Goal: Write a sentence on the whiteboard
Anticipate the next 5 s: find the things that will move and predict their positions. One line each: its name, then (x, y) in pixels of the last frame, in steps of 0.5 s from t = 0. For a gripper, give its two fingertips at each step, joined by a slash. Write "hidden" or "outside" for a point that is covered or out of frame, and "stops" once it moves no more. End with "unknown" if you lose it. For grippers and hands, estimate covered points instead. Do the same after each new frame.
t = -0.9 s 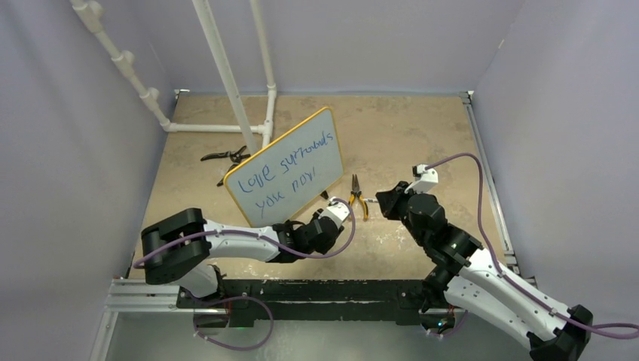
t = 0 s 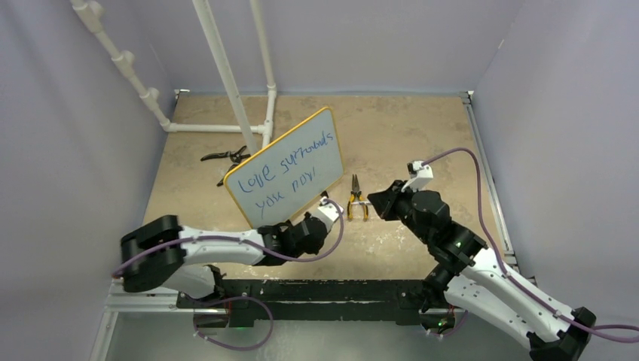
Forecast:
white whiteboard marker: (367, 202) (353, 202) (346, 216) (342, 220) (341, 221) (340, 222) (338, 223) (336, 225) (330, 230) (323, 241) (324, 241)
blue marker cap: hidden (326, 216) (320, 226) (319, 229) (319, 230) (319, 232) (318, 233) (317, 234) (313, 240) (308, 252) (309, 252)
robot's left gripper: (321, 230)/(322, 231) (324, 218)/(325, 220) (317, 228)/(318, 230) (317, 231)/(317, 233) (317, 232)/(318, 234) (316, 234)/(316, 236) (315, 234)/(316, 236) (315, 234)/(316, 236) (313, 236)/(313, 238) (308, 231)/(312, 244) (308, 231)/(316, 258)
robot's right gripper: (370, 195)/(371, 195) (357, 193)/(358, 193) (352, 205)/(353, 204) (350, 209)/(350, 208) (349, 209)/(349, 208) (346, 209)/(347, 209) (346, 209)/(347, 209) (342, 212)/(343, 212) (333, 218)/(333, 218) (325, 231)/(325, 230) (324, 231)/(324, 230)

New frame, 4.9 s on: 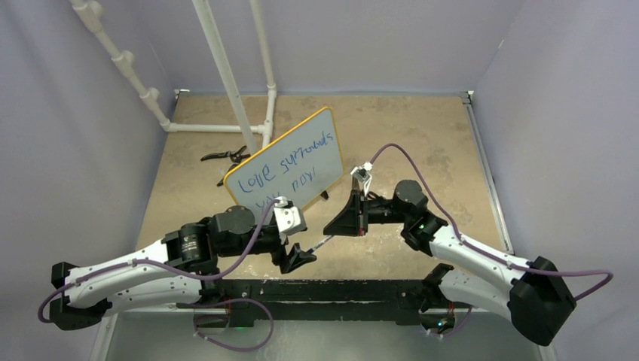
white whiteboard marker: (323, 241) (324, 239) (324, 238) (321, 238) (311, 239) (308, 240) (308, 240) (329, 226) stops
blue marker cap: (309, 252) (310, 249) (309, 247) (308, 246) hidden hidden hidden (316, 232) (316, 239) stops
robot's left gripper: (309, 230)/(316, 256) (308, 237)/(318, 262) (313, 249)/(314, 252) (308, 251)/(309, 254) (298, 253)/(299, 256) (293, 256)/(294, 259) (291, 256)/(292, 259) (308, 209)/(321, 233) (296, 180)/(317, 200) (287, 129)/(318, 145) (226, 119)/(261, 122)
robot's right gripper: (323, 230)/(323, 230) (325, 228)/(325, 227) (325, 226)/(325, 226) (317, 232)/(317, 231) (308, 236)/(308, 235) (302, 240)/(302, 240) (300, 241)/(300, 240) (331, 216)/(332, 216) (332, 196)/(355, 196) (383, 150)/(410, 153) (415, 138)/(446, 143)

